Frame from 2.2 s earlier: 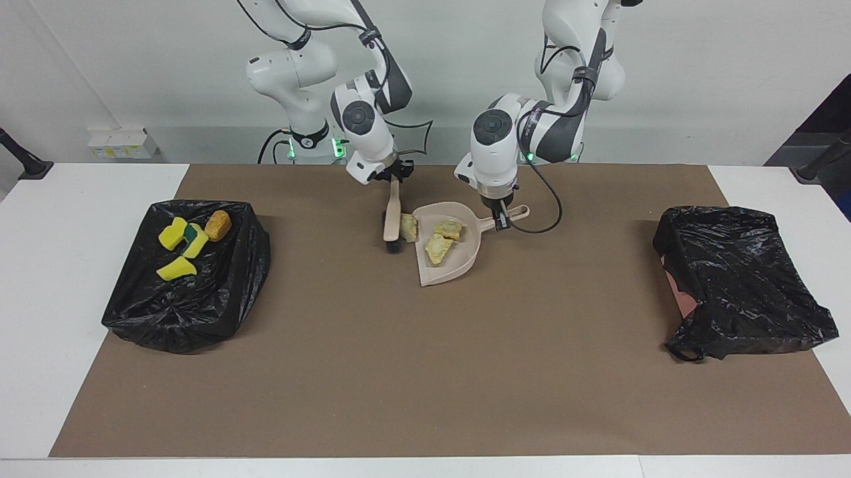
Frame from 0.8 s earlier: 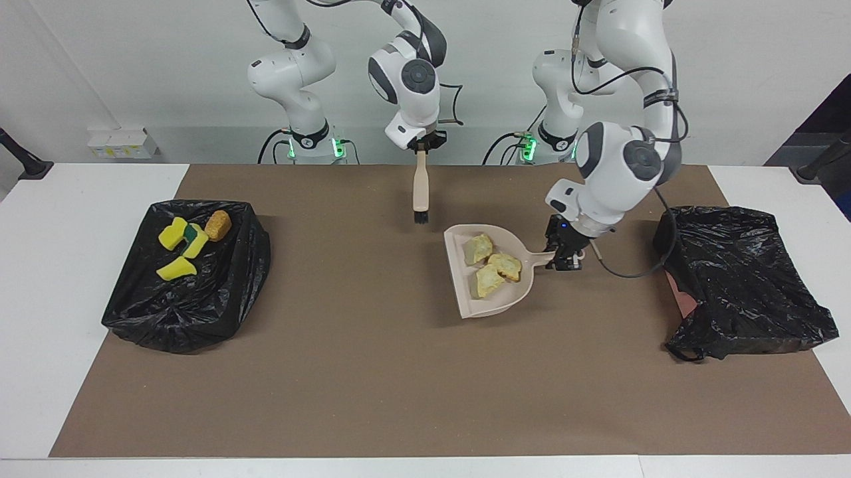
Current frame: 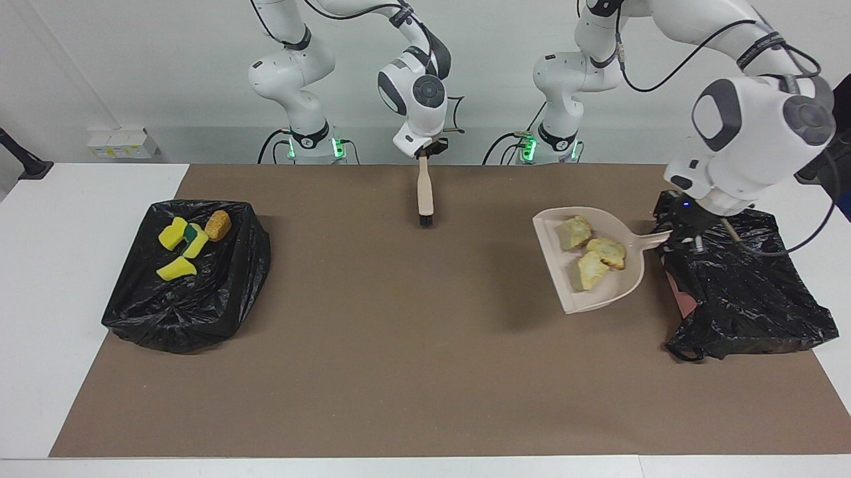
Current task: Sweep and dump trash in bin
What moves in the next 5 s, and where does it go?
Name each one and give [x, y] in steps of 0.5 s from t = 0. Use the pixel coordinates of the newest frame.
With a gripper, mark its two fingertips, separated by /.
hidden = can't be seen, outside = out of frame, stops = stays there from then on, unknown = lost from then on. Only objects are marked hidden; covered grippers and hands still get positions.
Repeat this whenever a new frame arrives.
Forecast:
beige dustpan: [593, 258] [670, 245] [736, 242] [789, 246] [808, 246] [812, 243] [756, 244] [690, 252] [616, 257] [540, 262] [482, 275]
pale pastry chunk: [574, 234] [650, 220] [715, 216] [739, 226] [725, 248] [733, 254] stops
golden pastry piece: [606, 252] [682, 240] [751, 232] [774, 241] [738, 280] [738, 295] stops
golden pastry piece: [590, 270] [668, 256] [734, 251] [751, 259] [706, 276] stops
robot's left gripper: [659, 237]/[665, 249] [732, 224]/[739, 235] [808, 211]/[817, 222] outside outside outside [823, 184]/[837, 194] [732, 191]/[746, 198] [640, 195]/[654, 200] [549, 200]/[562, 204] [476, 222]/[488, 224]
robot's right gripper: [418, 158]/[426, 158] [418, 165]/[427, 165] [417, 169]/[446, 168] [390, 182]/[424, 183] [338, 191]/[376, 194] [310, 190]/[351, 192] [268, 183]/[311, 187] [202, 168]/[248, 170] [189, 169]/[235, 172] [179, 169]/[225, 172] [176, 168]/[222, 172]

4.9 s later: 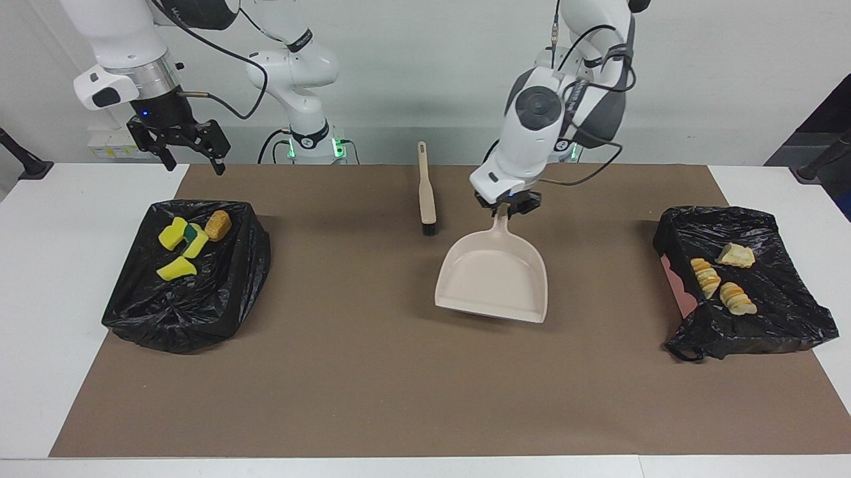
beige dustpan: [493, 271] [451, 286] [422, 297] stops
robot's left gripper: [492, 216]/[505, 218] [439, 237]/[451, 238] [409, 252]/[429, 253] [436, 262]/[472, 262] [519, 283]/[558, 284] [608, 271]/[650, 277] [655, 255]/[696, 260] [651, 212]/[695, 212] [651, 184]/[695, 184] [650, 177]/[694, 177] [654, 173]/[698, 174]
robot's right gripper: [174, 168]/[220, 172] [180, 168]/[225, 172] [183, 168]/[229, 171] [184, 168]/[230, 171] [189, 168]/[235, 170] [200, 162]/[247, 164] [184, 157]/[228, 161] [181, 160]/[224, 165] stops

